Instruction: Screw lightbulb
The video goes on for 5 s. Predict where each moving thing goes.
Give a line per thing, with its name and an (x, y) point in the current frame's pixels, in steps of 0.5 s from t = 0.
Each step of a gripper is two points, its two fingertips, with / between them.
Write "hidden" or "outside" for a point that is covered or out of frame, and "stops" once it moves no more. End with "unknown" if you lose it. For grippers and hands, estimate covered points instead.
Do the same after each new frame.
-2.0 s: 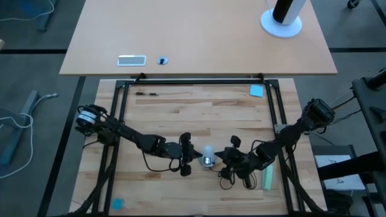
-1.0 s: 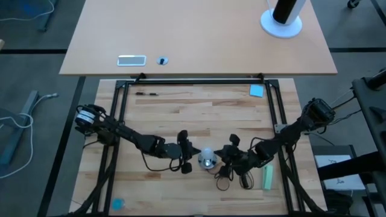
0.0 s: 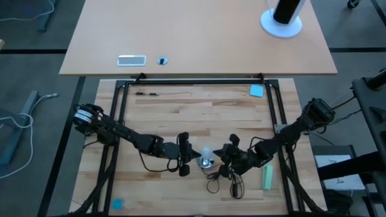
white lightbulb: (206, 154) (206, 154) (206, 153) (207, 153) (207, 153) (206, 152) (206, 151) (206, 151) (206, 151) (207, 148) (207, 144)
round chrome lamp base: (206, 160) (205, 160) (205, 159) (205, 159) (205, 159) (205, 159) (204, 158) (204, 157) (204, 157) (205, 154) (205, 150)
coiled black power cord: (225, 183) (225, 183) (224, 183) (223, 183) (223, 183) (220, 183) (213, 183) (209, 185) stops
robot's left gripper: (201, 155)/(201, 155) (201, 154)/(201, 154) (201, 152)/(201, 152) (200, 154)/(200, 154) (200, 152)/(200, 152) (201, 152)/(201, 152) (201, 148)/(201, 148) (200, 147)/(200, 147) (199, 144)/(199, 144) (201, 149)/(201, 149) (199, 150)/(199, 150)

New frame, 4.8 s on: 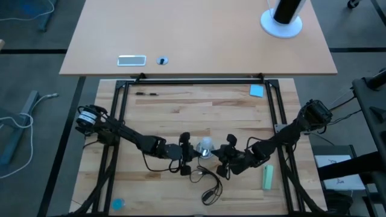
round chrome lamp base: (205, 150) (205, 150) (205, 151) (206, 154) stops
coiled black power cord: (207, 184) (207, 184) (207, 184) (212, 190) (217, 191) (217, 191) (217, 191) (220, 190) stops
robot's left gripper: (201, 155)/(201, 155) (198, 136)/(198, 136) (201, 140)/(201, 140) (202, 145)/(202, 145) (200, 143)/(200, 143) (203, 147)/(203, 147) (205, 149)/(205, 149) (205, 151)/(205, 151) (202, 145)/(202, 145) stops
robot's right gripper: (211, 152)/(211, 152) (214, 147)/(214, 147) (214, 145)/(214, 145) (214, 143)/(214, 143) (220, 147)/(220, 147) (218, 152)/(218, 152) (216, 152)/(216, 152) (217, 148)/(217, 148) (216, 151)/(216, 151) (214, 149)/(214, 149) (212, 147)/(212, 147)

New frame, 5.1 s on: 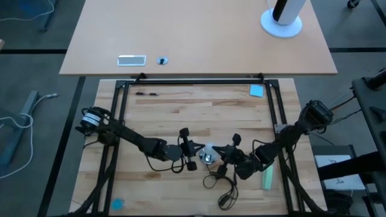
robot's left gripper: (205, 146)/(205, 146) (205, 149)/(205, 149) (203, 144)/(203, 144) (205, 144)/(205, 144) (206, 153)/(206, 153) (204, 145)/(204, 145) (205, 148)/(205, 148) (205, 148)/(205, 148) (205, 151)/(205, 151) (205, 156)/(205, 156) (204, 140)/(204, 140)

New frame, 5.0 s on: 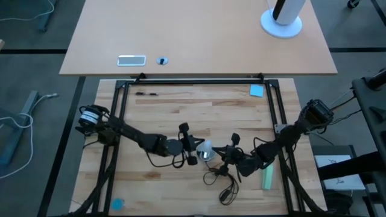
robot's left gripper: (204, 140)/(204, 140) (204, 143)/(204, 143) (203, 145)/(203, 145) (204, 147)/(204, 147) (205, 153)/(205, 153) (204, 139)/(204, 139) (206, 148)/(206, 148) (203, 140)/(203, 140) (205, 143)/(205, 143) (204, 148)/(204, 148) (204, 142)/(204, 142)

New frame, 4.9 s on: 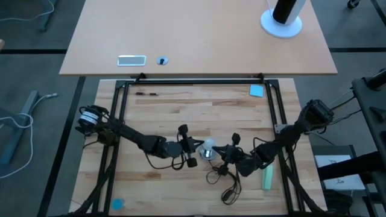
robot's left gripper: (204, 141)/(204, 141) (205, 151)/(205, 151) (202, 135)/(202, 135) (205, 141)/(205, 141) (206, 146)/(206, 146) (203, 137)/(203, 137) (205, 147)/(205, 147) (203, 140)/(203, 140) (205, 151)/(205, 151) (204, 141)/(204, 141) (206, 148)/(206, 148)

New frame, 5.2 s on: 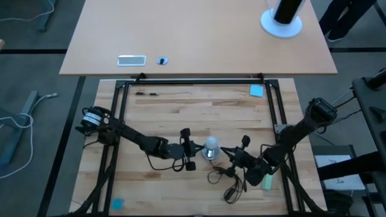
white lightbulb: (212, 143) (212, 143) (212, 143) (213, 145) (213, 146) (213, 147) (201, 142) (175, 132) hidden hidden (174, 133)
robot's left gripper: (205, 147)/(205, 147) (203, 146)/(203, 146) (203, 137)/(203, 137) (207, 142)/(207, 142) (207, 142)/(207, 142) (207, 150)/(207, 150) (206, 148)/(206, 148) (196, 146)/(196, 146) (189, 148)/(189, 148) (190, 131)/(190, 131) (155, 124)/(155, 124)
robot's right gripper: (220, 148)/(220, 148) (227, 147)/(227, 147) (222, 149)/(225, 145) (220, 147)/(223, 142) (219, 147)/(219, 147) (219, 145)/(219, 145) (221, 147)/(221, 147) (223, 149)/(223, 149) (224, 149)/(224, 149) (220, 121)/(220, 121) (255, 110)/(255, 110)

